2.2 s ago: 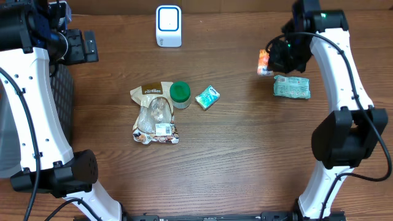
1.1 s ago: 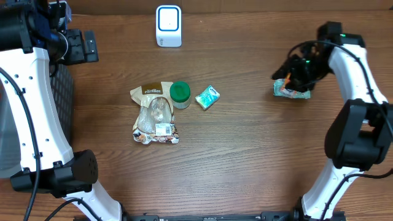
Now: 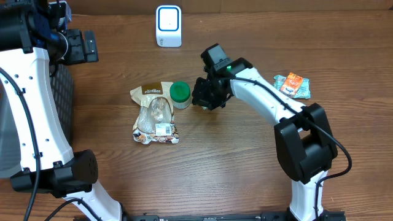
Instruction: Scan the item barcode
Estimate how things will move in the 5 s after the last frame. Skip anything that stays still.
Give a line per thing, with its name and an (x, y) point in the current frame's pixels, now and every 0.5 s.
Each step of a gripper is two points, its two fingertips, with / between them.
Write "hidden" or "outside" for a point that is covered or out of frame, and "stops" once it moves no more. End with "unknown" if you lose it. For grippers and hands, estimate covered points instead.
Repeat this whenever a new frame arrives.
small teal tissue pack: (208, 97) hidden (209, 87) (209, 87) (209, 87) (209, 87) (209, 87) (208, 87) (211, 82) (219, 74) (221, 74)
robot's right gripper: (195, 103)/(198, 104) (202, 107)/(205, 108) (231, 82)/(235, 84) (221, 84)/(228, 88) (214, 82)/(222, 86) (211, 84)/(219, 87) (215, 87)/(222, 91) (213, 90)/(217, 93) (211, 94)/(211, 94) (233, 71)/(233, 71) (231, 81)/(231, 82)

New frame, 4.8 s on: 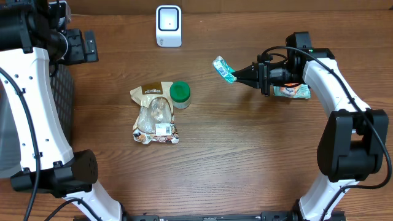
small teal tissue pack: (224, 69) (217, 80) (217, 82) (212, 54) (190, 15) (177, 7) (172, 18) (165, 24) (163, 18) (198, 28) (268, 67)
robot's right gripper: (232, 78)/(232, 78) (225, 88)/(225, 88) (227, 88)/(227, 88) (225, 68)/(225, 68) (197, 4)/(197, 4) (182, 18)/(182, 18) (180, 27)/(180, 27) (178, 32)/(178, 32) (171, 5)/(171, 5) (216, 33)/(216, 33) (285, 76)/(285, 76)

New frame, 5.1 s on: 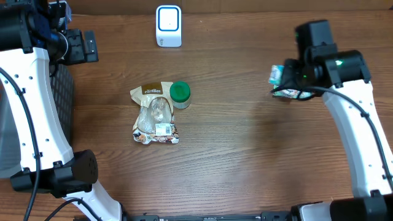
small teal tissue pack: (281, 76) (291, 90) (302, 104) (308, 113) stops
white jar with green lid: (181, 95) (181, 95) (181, 95) (181, 95) (181, 95) (181, 95) (182, 95) (186, 96) (192, 100) (199, 102) (206, 98)
robot's right gripper: (295, 81)/(295, 81) (305, 99)/(305, 99) (293, 96)/(317, 109) (265, 74)/(291, 82) (191, 66)/(220, 59) (166, 90)/(191, 77) (170, 96)/(193, 83) (178, 97)/(193, 89) (190, 93)/(204, 83) (195, 110)/(201, 95) (203, 111)/(206, 88)

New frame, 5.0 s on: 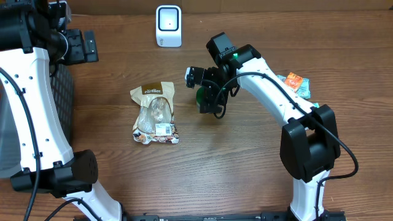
white jar with green lid: (206, 98) (208, 97) (209, 96) (209, 96) (209, 96) (209, 96) (211, 94) (216, 91) (219, 90) stops
robot's right gripper: (203, 111)/(206, 88) (200, 91)/(223, 77) (201, 85)/(229, 83) (202, 88)/(228, 80) (201, 101)/(221, 84) (203, 103)/(218, 87) (206, 97)/(218, 90) (212, 89)/(227, 94) (208, 85)/(235, 93) (208, 88)/(232, 73) (208, 89)/(229, 71)

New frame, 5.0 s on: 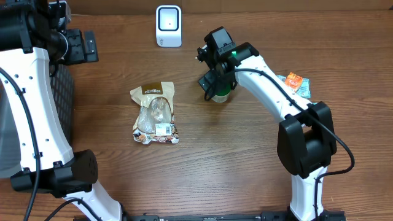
robot's right gripper: (208, 89)/(229, 71) (211, 92)/(227, 79) (214, 92)/(228, 85) (210, 84)/(225, 94) (210, 82)/(235, 96) (209, 77)/(236, 70) (207, 93)/(227, 74) (210, 98)/(226, 81) (212, 93)/(225, 85) (204, 89)/(231, 93) (204, 93)/(229, 84)

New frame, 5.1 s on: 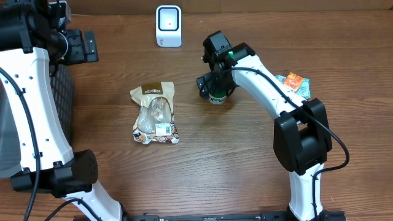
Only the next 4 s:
white jar with green lid: (217, 91) (217, 91) (217, 96) (215, 95) (212, 86) (209, 79) (201, 60) hidden (171, 2)
robot's right gripper: (205, 94)/(230, 83) (209, 91)/(228, 82) (212, 90)/(226, 83) (196, 88)/(210, 83) (207, 71)/(212, 70) (214, 73)/(215, 69) (204, 66)/(213, 64) (192, 5)/outside (173, 13)/outside

